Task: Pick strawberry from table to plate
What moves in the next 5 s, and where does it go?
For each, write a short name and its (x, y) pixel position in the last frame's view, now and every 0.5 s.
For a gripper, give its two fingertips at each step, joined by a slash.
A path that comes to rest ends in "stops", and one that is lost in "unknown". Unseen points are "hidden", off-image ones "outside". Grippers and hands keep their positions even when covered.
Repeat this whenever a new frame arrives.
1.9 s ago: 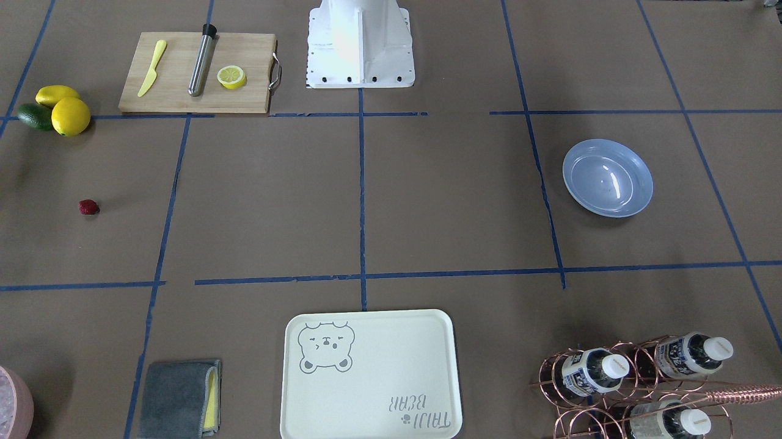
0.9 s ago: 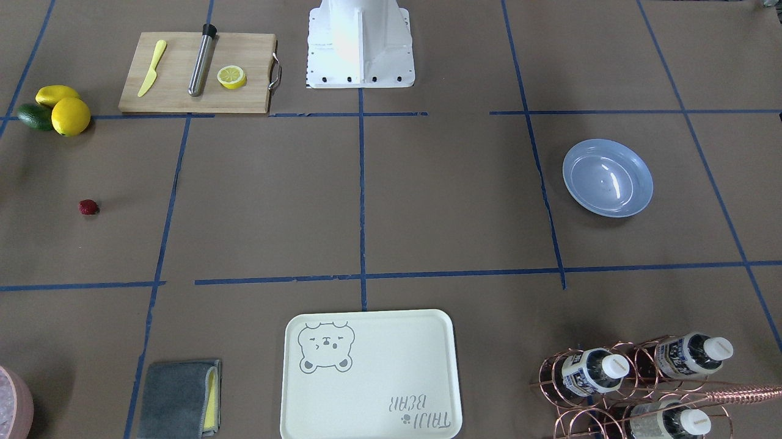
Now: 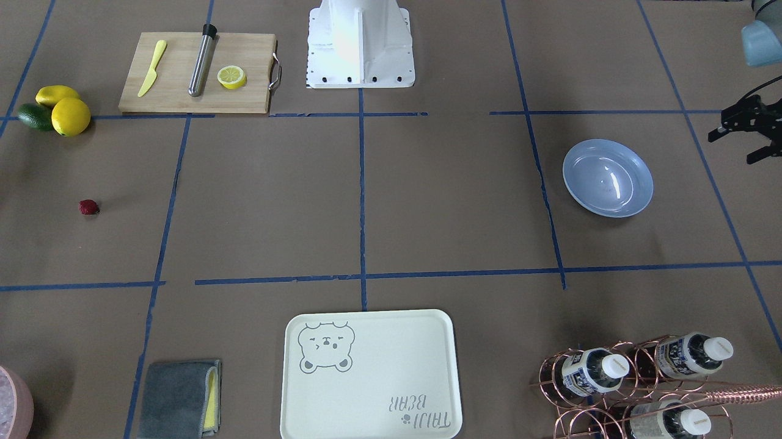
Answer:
blue plate: (607, 178) (607, 178) (607, 178) (606, 178) (604, 177) (543, 177) (447, 177) (392, 178) (370, 181) (359, 182) (359, 182)
robot's left gripper: (746, 159)/(710, 139) (700, 184)/(666, 167) (672, 187)/(639, 174) (657, 191)/(628, 180) (648, 192)/(630, 184) (621, 190)/(619, 189) (507, 186)/(505, 186) (416, 177)/(414, 176) (403, 179)/(401, 179) (404, 179)/(394, 177) (412, 174)/(383, 167)
robot's right gripper: outside outside outside outside outside outside outside outside outside outside (46, 167)/outside

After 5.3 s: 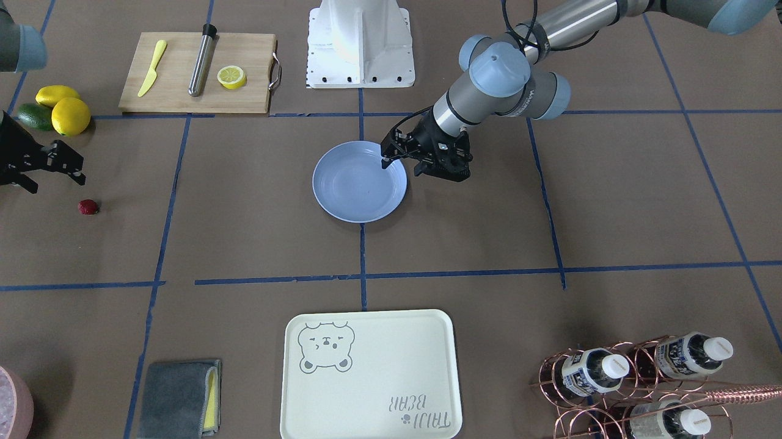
red strawberry: (88, 207) (88, 207) (88, 207) (88, 207) (92, 206) (117, 196) (182, 181) (282, 169) (348, 164) (355, 173) (363, 182)
robot's left gripper: (413, 173)/(383, 166) (413, 172)/(384, 164) (414, 172)/(384, 165) (415, 173)/(385, 166) (415, 174)/(385, 167) (415, 172)/(385, 164) (440, 168)/(410, 159) (503, 170)/(473, 159) (550, 171)/(519, 160) (568, 172)/(536, 161) (568, 172)/(537, 161)
robot's right gripper: (81, 181)/(36, 189) (101, 200)/(60, 206) (108, 201)/(68, 206) (113, 205)/(74, 209) (109, 207)/(84, 210) (112, 200)/(97, 203) (205, 181)/(191, 182) (317, 164)/(304, 163) (361, 174)/(347, 172) (371, 184)/(357, 182) (370, 187)/(357, 184)

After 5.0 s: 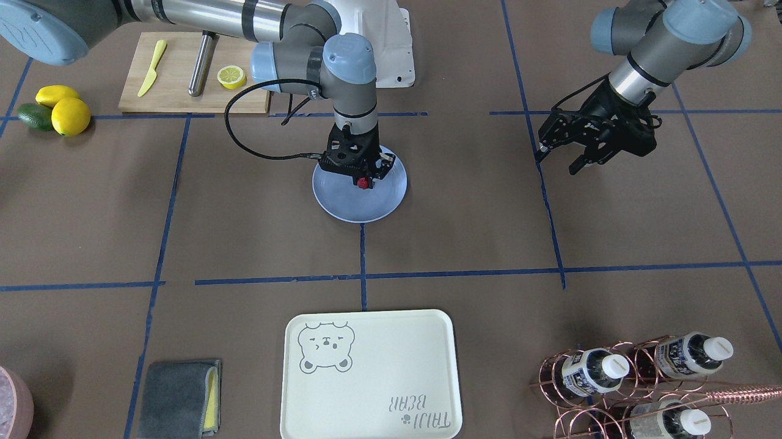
robot's left gripper: (568, 172)/(537, 161) (568, 172)/(537, 161) (568, 172)/(537, 160) (569, 172)/(537, 160) (607, 176)/(575, 162) (752, 196)/(711, 181) outside outside outside outside outside
robot's right gripper: (370, 186)/(357, 184) (367, 186)/(354, 183) (367, 186)/(353, 183) (376, 185)/(342, 178) (329, 175)/(288, 167) (181, 167)/(133, 165) (14, 154)/outside outside outside stops

